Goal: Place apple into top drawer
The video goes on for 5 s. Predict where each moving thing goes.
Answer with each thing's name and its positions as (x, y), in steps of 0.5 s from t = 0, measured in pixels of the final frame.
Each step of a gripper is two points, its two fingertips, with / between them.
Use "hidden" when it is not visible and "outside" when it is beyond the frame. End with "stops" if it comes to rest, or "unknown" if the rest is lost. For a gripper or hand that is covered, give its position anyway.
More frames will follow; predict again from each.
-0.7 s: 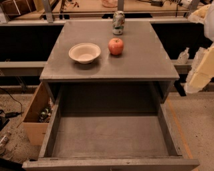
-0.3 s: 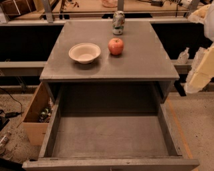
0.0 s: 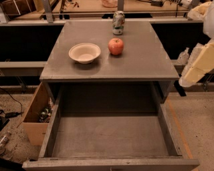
white gripper with yellow fingers: (182, 83)/(189, 15) (172, 72)/(188, 17) (156, 61)/(179, 17) (150, 58)/(175, 18) (140, 56)/(165, 20) (128, 55)/(151, 24) (117, 54)/(137, 28) (113, 54)/(131, 31) (108, 54)/(124, 35) (106, 53)/(116, 39) (105, 50)/(112, 40)

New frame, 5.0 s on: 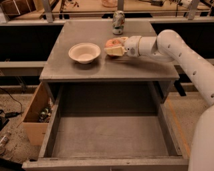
red apple: (113, 47) (113, 47) (115, 47) (120, 47) (126, 61) (134, 82) (143, 104) (141, 108) (140, 113) (134, 117) (123, 120)
white gripper with yellow fingers: (105, 50)/(112, 40) (105, 50)/(112, 40) (107, 50)/(115, 39) (111, 52)/(119, 38) (116, 67)/(125, 51) (124, 89)/(132, 72) (134, 110)/(142, 94) (133, 114)/(140, 99) (132, 118)/(139, 104) (127, 123)/(133, 109) (116, 127)/(121, 112)

